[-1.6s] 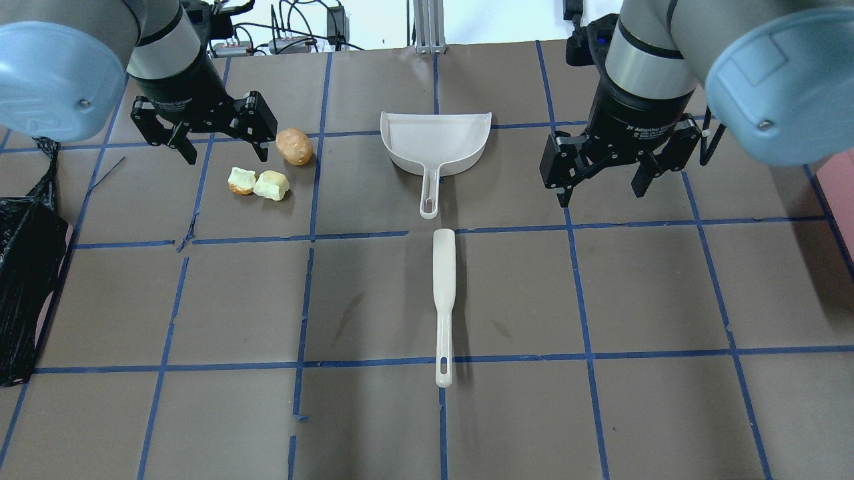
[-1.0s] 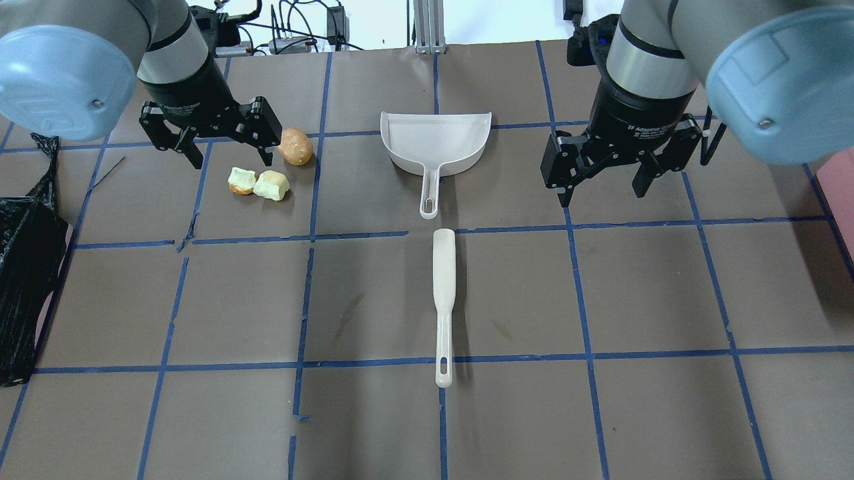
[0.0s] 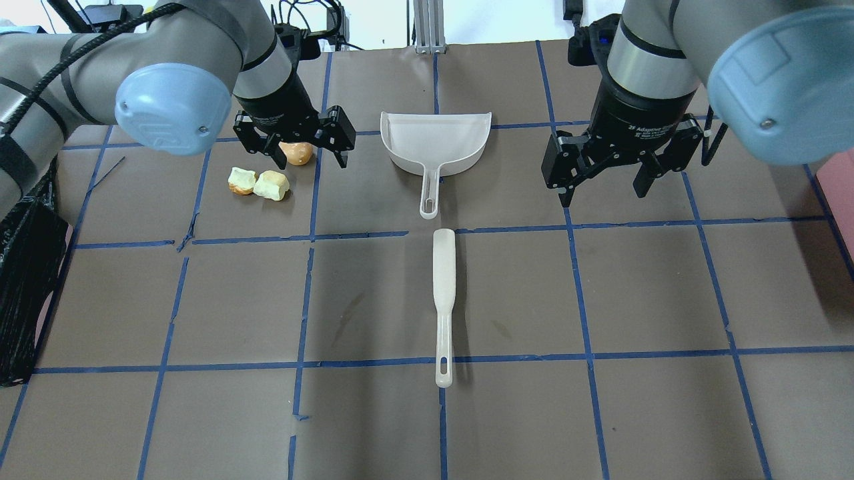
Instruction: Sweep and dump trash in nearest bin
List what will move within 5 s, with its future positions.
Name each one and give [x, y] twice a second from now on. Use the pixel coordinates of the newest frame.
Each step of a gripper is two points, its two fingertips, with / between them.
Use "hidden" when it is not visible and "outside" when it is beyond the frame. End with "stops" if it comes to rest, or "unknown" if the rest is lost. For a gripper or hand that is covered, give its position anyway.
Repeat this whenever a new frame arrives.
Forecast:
white dustpan: [435, 151] [435, 151] [435, 151] [435, 151] [435, 151] [435, 151] [435, 151] [435, 151] [435, 151] [440, 146] [434, 132]
robot's left gripper: [289, 166]/[344, 164] [331, 168]/[385, 169] [361, 172]/[414, 172] [380, 181]/[432, 180] [396, 190]/[447, 190] [406, 190]/[456, 191] [412, 198]/[458, 200] [416, 208]/[455, 210] [422, 209]/[449, 210] [428, 205]/[445, 206] [426, 188]/[444, 189]
robot's right gripper: [566, 201]/[635, 193] [565, 201]/[635, 193] [564, 202]/[632, 193] [563, 202]/[631, 193] [562, 202]/[630, 194] [562, 205]/[629, 197] [563, 208]/[629, 200] [540, 243]/[604, 238] [494, 272]/[553, 269] [465, 303]/[521, 298] [441, 330]/[492, 323]

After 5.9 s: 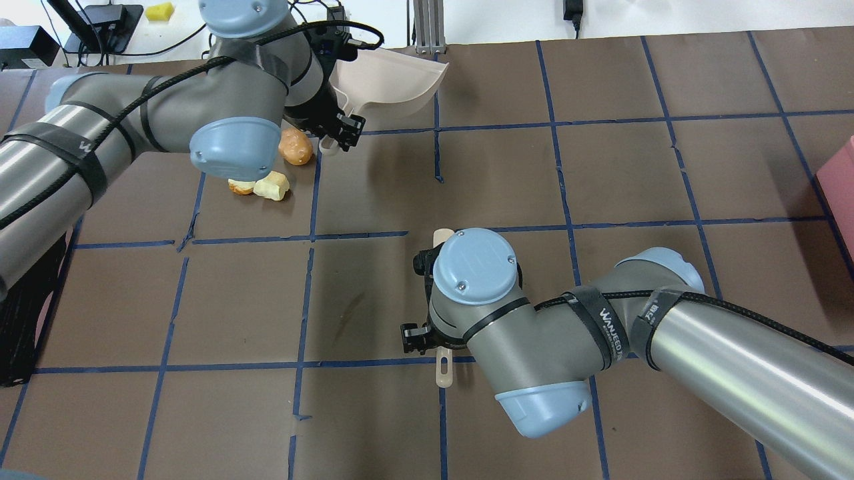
white dustpan: [383, 88] [319, 97] [258, 120] [198, 146] [161, 164] [155, 172] [172, 177] [165, 179] [164, 183] [172, 184] [181, 182]
white hand brush: [444, 305] [444, 305] [445, 293] [446, 279] [449, 261] [454, 239] [429, 217] [377, 207] [344, 205] [322, 197] [317, 184]
robot's left gripper: [333, 143]/[349, 148] [254, 145]/[269, 153] [180, 150]/[190, 161] [99, 174]/[105, 188] [48, 187]/[49, 202] [51, 180]/[50, 194] [89, 175]/[86, 190] [72, 176]/[69, 191] [80, 187]/[78, 200] [87, 188]/[85, 202] [97, 183]/[94, 196]
robot's right gripper: [424, 348]/[470, 341] [427, 354]/[461, 348] [436, 352]/[453, 349] [441, 338]/[456, 335] [440, 307]/[457, 308] [432, 287]/[448, 293] [387, 245]/[400, 253] [335, 239]/[347, 246] [294, 235]/[307, 242] [277, 227]/[290, 233] [277, 216]/[291, 221]

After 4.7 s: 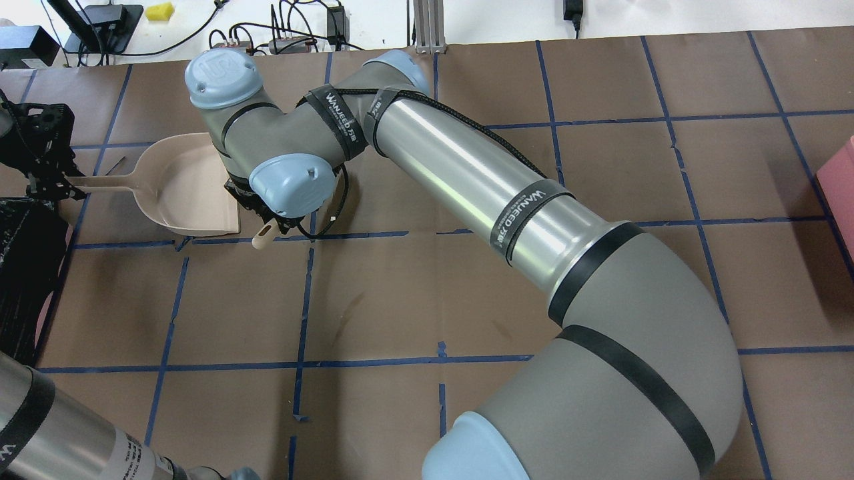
white hand brush: [315, 195] [320, 175] [326, 150] [318, 155] [292, 166] [252, 177] [217, 186] [212, 183] [228, 164] [256, 148] [284, 132]
bread chunk with orange crust: hidden hidden [251, 181] [252, 182] hidden hidden hidden hidden [204, 209] stops
pale yellow bread chunk: hidden hidden [276, 189] [273, 189] hidden hidden hidden hidden hidden hidden [216, 188]
robot's left gripper: [89, 187]/[87, 201] [100, 180]/[97, 194] stops
robot's right gripper: [274, 224]/[287, 229] [283, 209]/[296, 213] [301, 189]/[314, 194] [294, 193]/[307, 198] [272, 211]/[285, 215] [232, 228]/[246, 230] [207, 236]/[222, 235] [189, 237]/[205, 238] [230, 199]/[246, 200] [302, 157]/[317, 157] [318, 173]/[331, 170]

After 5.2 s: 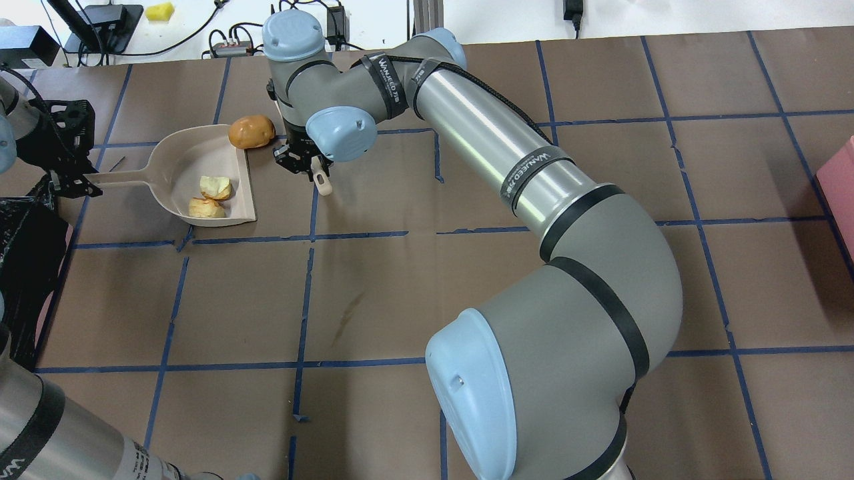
white dustpan: [190, 176] [190, 176] [190, 176] [194, 176] [192, 173] [156, 161] [87, 155] hidden hidden hidden hidden
white hand brush: [296, 125] [258, 163] [229, 180] [255, 174] [308, 166] [367, 216] [412, 258] [424, 284] [426, 306] [427, 313] [427, 316]
round brown bread roll: [251, 132] [216, 157] [185, 175] [191, 175] [184, 174] [141, 173] [67, 172] hidden hidden hidden hidden
bread chunk with orange crust: [205, 208] [206, 208] [207, 208] [210, 208] [207, 205] [173, 193] [101, 184] hidden hidden hidden hidden
pale yellow bread chunk: [216, 188] [216, 188] [214, 188] [222, 189] [220, 185] [183, 169] [111, 159] hidden hidden hidden hidden
robot's left gripper: [103, 184]/[102, 198] [104, 185]/[103, 199] [107, 186]/[107, 199] [112, 188]/[112, 202] [110, 193]/[111, 206] [74, 208]/[76, 220] outside outside outside outside outside
robot's right gripper: [313, 178]/[326, 174] [281, 216]/[293, 210] [256, 230]/[269, 223] [283, 222]/[296, 215] [335, 219]/[349, 213] [383, 275]/[398, 271] [412, 305]/[427, 306] [415, 326]/[431, 330] [415, 353]/[431, 356] [416, 354]/[432, 356] [419, 361]/[436, 363]

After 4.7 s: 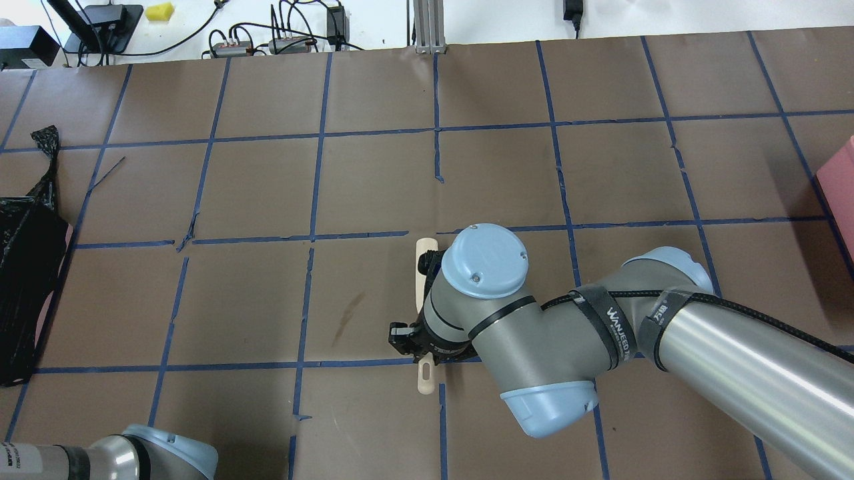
white dustpan: hidden hidden hidden hidden hidden hidden hidden hidden [21, 149] [67, 138] [159, 114]
robot's left gripper: outside outside outside outside outside outside outside outside outside outside [47, 132]/[57, 147]
robot's right gripper: [418, 357]/[434, 359] [420, 362]/[437, 364] [406, 359]/[460, 365] [412, 348]/[467, 353] [422, 315]/[480, 317] [489, 283]/[553, 277] [566, 248]/[634, 237] [602, 206]/[674, 197] [596, 159]/[668, 152] [589, 158]/[660, 148] [595, 162]/[666, 150]

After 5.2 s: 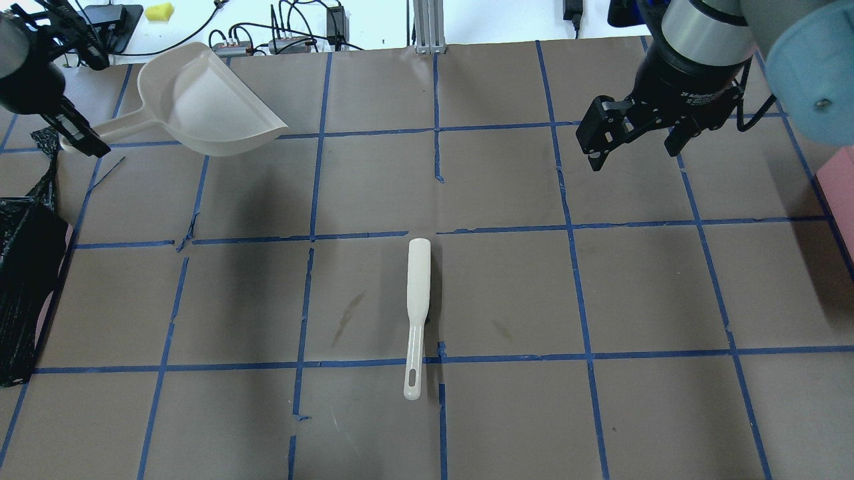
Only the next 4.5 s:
white dustpan: [198, 104] [271, 104] [314, 112] [367, 122] [418, 130] [441, 139] [437, 145] [436, 149] [436, 155] [437, 156]
robot's left gripper: [96, 141]/[107, 155] [195, 151]/[209, 162] [256, 161]/[273, 168] [333, 172]/[351, 175] [390, 184]/[407, 185] [414, 193]/[430, 194] [410, 199]/[427, 201] [412, 204]/[429, 205] [414, 203]/[432, 204] [383, 191]/[432, 194]

